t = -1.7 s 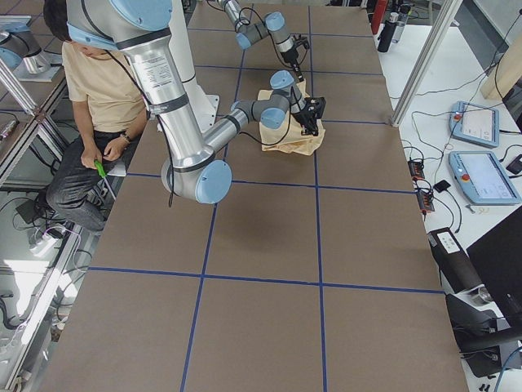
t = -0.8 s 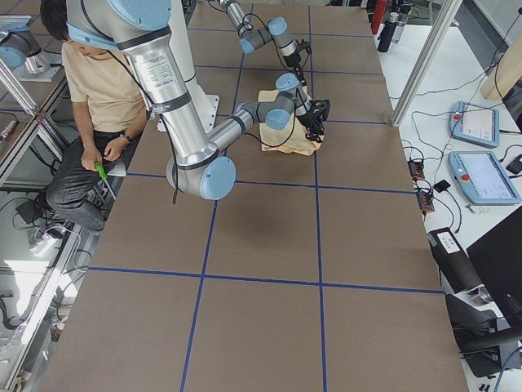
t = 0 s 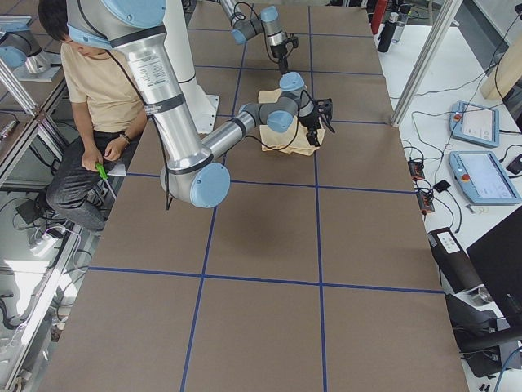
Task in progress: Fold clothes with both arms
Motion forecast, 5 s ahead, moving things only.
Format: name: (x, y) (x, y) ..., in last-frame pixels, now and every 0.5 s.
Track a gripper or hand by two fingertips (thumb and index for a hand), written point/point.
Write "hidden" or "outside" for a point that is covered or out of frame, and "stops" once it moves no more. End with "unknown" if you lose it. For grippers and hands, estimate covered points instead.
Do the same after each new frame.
pale yellow garment: (290, 122) (290, 122) (290, 122) (290, 121) (290, 121) (289, 119) (288, 112) (302, 104) (313, 101) (324, 98) (329, 97)
green-handled reacher stick: (105, 180) (101, 183) (96, 187) (98, 185) stops
robot's left gripper: (287, 76)/(286, 82) (271, 87)/(270, 91) (265, 92)/(264, 96) (262, 94)/(261, 97) (262, 95)/(262, 96) (263, 90)/(263, 90) (288, 77)/(288, 77) (323, 76)/(323, 76) (344, 82)/(344, 82) (355, 69)/(355, 70) (356, 58)/(355, 66)
robot's right gripper: (319, 129)/(318, 146) (319, 130)/(318, 146) (319, 130)/(318, 146) (319, 128)/(318, 145) (319, 128)/(318, 145) (319, 128)/(318, 145) (318, 128)/(318, 144) (318, 126)/(317, 143) (318, 126)/(317, 142) (317, 125)/(316, 141) (318, 118)/(317, 135)

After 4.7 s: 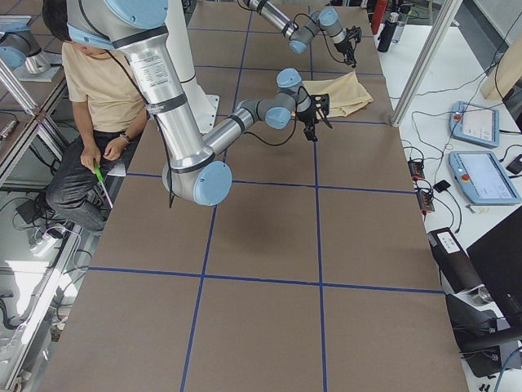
pale yellow garment: (329, 97) (329, 97) (329, 97) (329, 97) (329, 97) (328, 97) (327, 98) (316, 106) (304, 114) (300, 117) (300, 117)
robot's left gripper: (354, 65)/(354, 68) (355, 53)/(351, 63) (352, 51)/(348, 61) (351, 51)/(348, 61) stops
robot's right gripper: (316, 124)/(315, 140) (323, 111)/(320, 127) (323, 101)/(318, 115) (317, 107)/(313, 117) (316, 111)/(313, 119) (315, 115)/(315, 115) (312, 115)/(312, 115) (295, 119)/(295, 119) (276, 128)/(276, 128) (274, 122)/(273, 125) (279, 108)/(277, 120)

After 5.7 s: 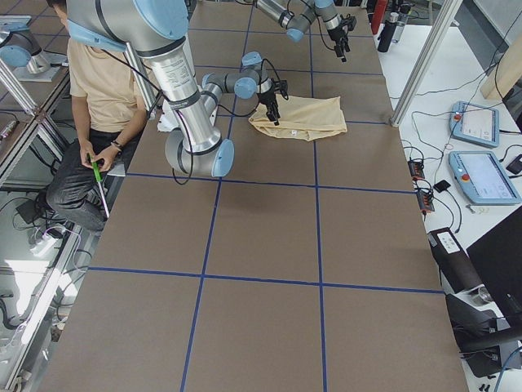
green-handled reacher stick: (99, 185) (100, 182) (101, 178) stops
human hand on the left: (95, 159)/(90, 167) (98, 154)/(93, 163) (96, 152)/(93, 161) (93, 149)/(92, 159) (93, 125)/(93, 132) (98, 67)/(96, 66) (100, 51)/(97, 47) (100, 51)/(97, 47) (102, 53)/(99, 48) stops
human hand on the right: (95, 158)/(100, 170) (97, 159)/(103, 171) (96, 156)/(103, 169) (95, 152)/(103, 166) (94, 149)/(102, 164) stops
robot's left gripper: (348, 53)/(344, 63) (348, 53)/(344, 63) (348, 53)/(344, 63) (348, 54)/(344, 63) (336, 56)/(333, 63) (301, 71)/(299, 74) (270, 90)/(268, 93) (259, 97)/(258, 100) stops
robot's right gripper: (278, 118)/(277, 125) (277, 122)/(277, 124) (275, 128)/(275, 128) (272, 135)/(272, 135) (280, 118)/(279, 130) (274, 120)/(274, 136) (271, 128)/(271, 145) (271, 128)/(271, 145) (271, 127)/(272, 145) (271, 128)/(272, 145) (275, 126)/(274, 143)

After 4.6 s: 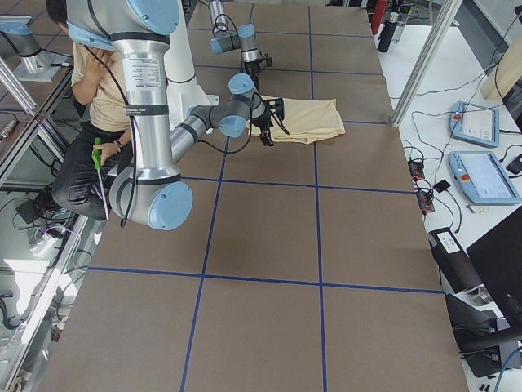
pale yellow garment: (297, 120) (297, 120) (297, 119) (297, 119) (297, 119) (297, 119) (297, 119) (296, 118) (285, 114) (276, 112) (284, 117)
human hand on the left: (106, 56)/(102, 50) (104, 55)/(100, 49) (102, 54)/(99, 48) (99, 52)/(95, 46) (95, 50)/(90, 44) (100, 51)/(96, 46) (102, 78)/(98, 78) (101, 137)/(98, 148) (102, 145)/(99, 157) stops
robot's left gripper: (258, 99)/(258, 101) (258, 100)/(258, 100) (258, 100)/(258, 100) (258, 100)/(258, 100) (258, 100)/(258, 100) (258, 100)/(258, 100) (258, 100)/(258, 100) (258, 99)/(258, 99) (252, 85)/(251, 85) (242, 75)/(242, 75) (262, 87)/(262, 87)
robot's right gripper: (271, 128)/(272, 145) (275, 125)/(273, 141) (273, 120)/(268, 134) (272, 125)/(267, 139) (272, 130)/(267, 142) (271, 131)/(267, 141) (270, 134)/(269, 135) (269, 131)/(269, 132) (257, 121)/(257, 122) (251, 115)/(251, 116) (273, 124)/(273, 124)

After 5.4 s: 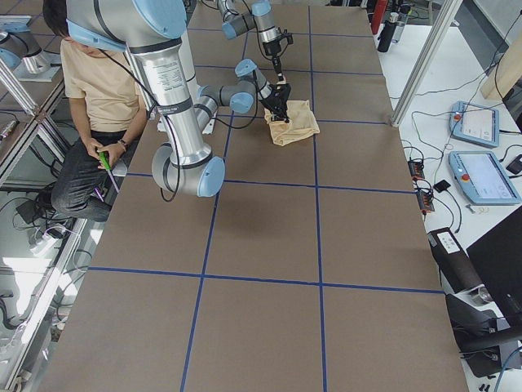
human hand on the right: (98, 150)/(106, 166) (99, 150)/(107, 166) (99, 151)/(107, 166) (100, 152)/(107, 166) (100, 152)/(108, 166) (99, 151)/(107, 165) (99, 151)/(106, 165) (101, 153)/(107, 167) (102, 156)/(108, 168) (104, 156)/(110, 169) (107, 155)/(111, 169)
robot's left gripper: (282, 82)/(282, 82) (298, 86)/(298, 86) (308, 93)/(308, 94) (316, 82)/(315, 88) (319, 72)/(316, 80) (319, 72)/(315, 79) (319, 72)/(315, 79) (318, 72)/(315, 79) (318, 71)/(315, 79) (316, 68)/(313, 75) (311, 43)/(306, 51)
robot's right gripper: (288, 122)/(288, 122) (302, 121)/(301, 122) (314, 123)/(313, 126) (316, 103)/(312, 117) (301, 104)/(298, 116) (292, 110)/(290, 117) (297, 112)/(297, 112) (317, 116)/(317, 116) (330, 123)/(329, 125) (334, 110)/(333, 122) (324, 118)/(326, 133)

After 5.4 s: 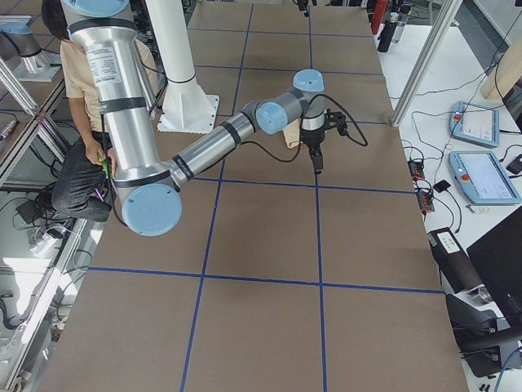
green-handled reacher stick: (108, 176) (107, 171) (107, 167) stops
robot's left gripper: (315, 9)/(307, 19) outside outside outside outside outside outside stops
robot's right gripper: (313, 154)/(318, 171) (280, 219)/(287, 244) (242, 253)/(244, 282) (256, 239)/(257, 267) (261, 235)/(262, 263) stops

